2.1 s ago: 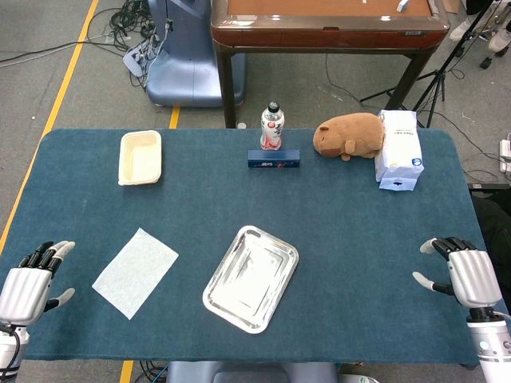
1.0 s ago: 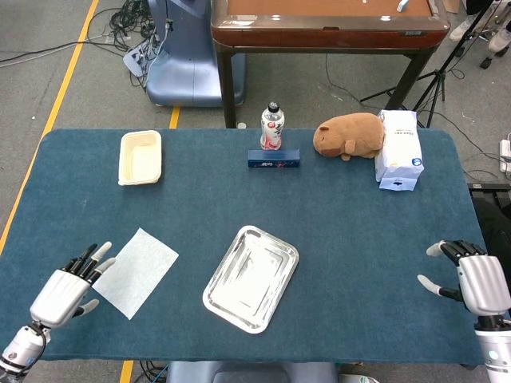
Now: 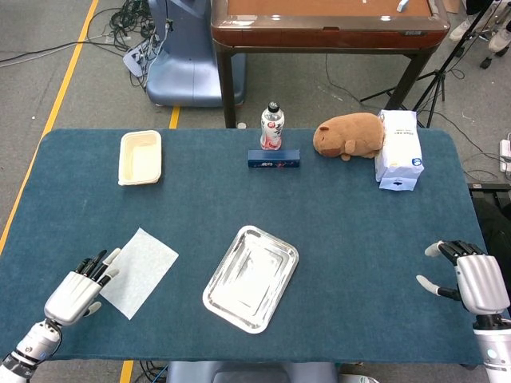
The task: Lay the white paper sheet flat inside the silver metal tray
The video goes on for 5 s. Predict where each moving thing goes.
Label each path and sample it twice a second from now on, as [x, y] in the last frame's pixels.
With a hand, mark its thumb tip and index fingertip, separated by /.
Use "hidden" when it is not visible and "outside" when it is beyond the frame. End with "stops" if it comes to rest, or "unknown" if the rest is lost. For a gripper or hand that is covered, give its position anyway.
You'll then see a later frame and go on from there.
left hand: [100, 304]/[117, 271] [94, 301]/[110, 269] [89, 300]/[101, 271] [89, 302]/[101, 273] [91, 301]/[101, 274] [93, 300]/[103, 274] [94, 298]/[104, 274] [96, 298]/[104, 274] [99, 296]/[104, 273] stops

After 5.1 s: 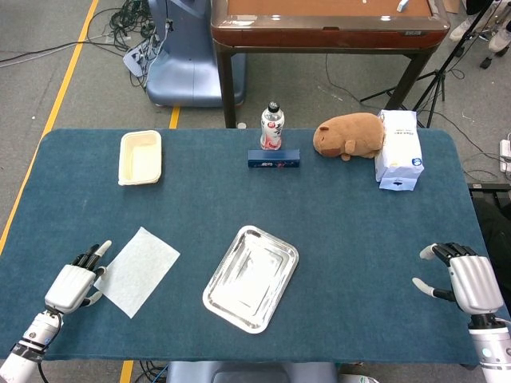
white paper sheet: [137, 272] [139, 270] [139, 270] [139, 270] [142, 268] [155, 270] [170, 274] [176, 272] [177, 271] [182, 270] [188, 266]
left hand: [101, 293]/[105, 274] [102, 289]/[105, 274] [102, 288]/[103, 276] [101, 287]/[103, 278] [104, 287]/[105, 281] [116, 288]/[116, 283] [129, 289]/[129, 284] [137, 283]/[137, 278] [140, 276]/[139, 271] [152, 270]/[151, 266] [165, 263]/[165, 258]

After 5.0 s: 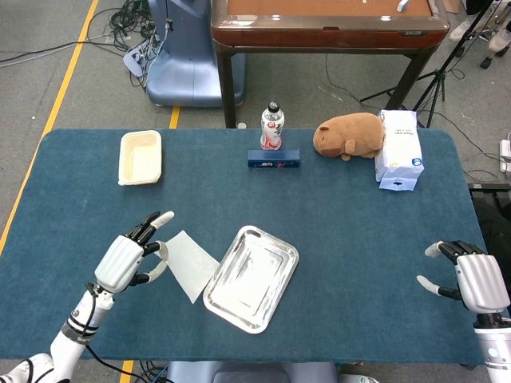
white paper sheet: [188, 266] [194, 265] [195, 260] [218, 266] [230, 268] [223, 274] [225, 278] [230, 279] [237, 279] [239, 277] [239, 274]
left hand: [165, 263]/[165, 258] [176, 255]/[176, 250] [188, 247]/[188, 243] [208, 252]/[208, 248] [208, 255]/[208, 250] [195, 260]/[196, 255] [190, 272]/[190, 267] [191, 282]/[192, 277] [199, 285]/[199, 280] stops
right hand: [418, 278]/[426, 253] [420, 277]/[428, 253] [420, 277]/[428, 253] [421, 277]/[430, 253] [422, 277]/[430, 253] [426, 276]/[436, 251] [428, 275]/[438, 250] [431, 274]/[441, 249] [435, 273]/[447, 249] [442, 273]/[453, 249] [450, 276]/[461, 251]

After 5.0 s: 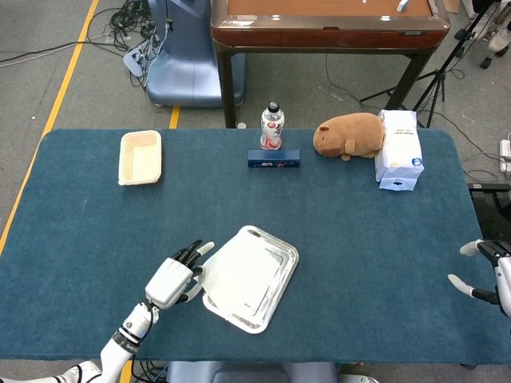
white paper sheet: [239, 274] [232, 271] [241, 273] [247, 277] stops
left hand: [200, 285]/[201, 280] [196, 284]/[198, 279] [203, 291]/[204, 286] [208, 294]/[212, 286] [213, 296]/[222, 280] [210, 294]/[226, 267] [202, 293]/[222, 272] [199, 298]/[222, 282] [200, 303]/[222, 287] [203, 306]/[222, 293] [206, 309]/[224, 297]
right hand: [450, 276]/[461, 251] [450, 281]/[460, 255] [459, 286]/[469, 259] [460, 284]/[470, 258] [462, 283]/[472, 258] [461, 283]/[472, 258] [461, 282]/[472, 257] [461, 281]/[472, 256] stops

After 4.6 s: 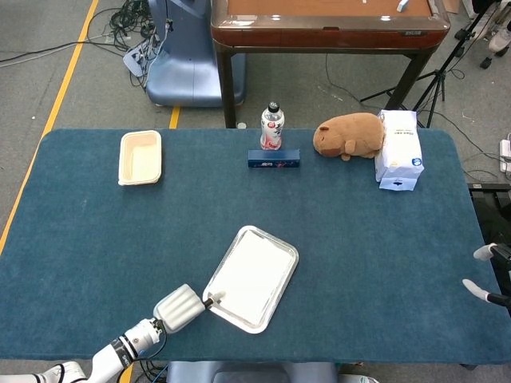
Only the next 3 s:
left hand: [204, 307]/[222, 294] [206, 310]/[224, 298] [209, 312]/[229, 301] [207, 307]/[228, 294] [194, 294]/[217, 276] [156, 277]/[179, 249] [125, 273]/[145, 238]

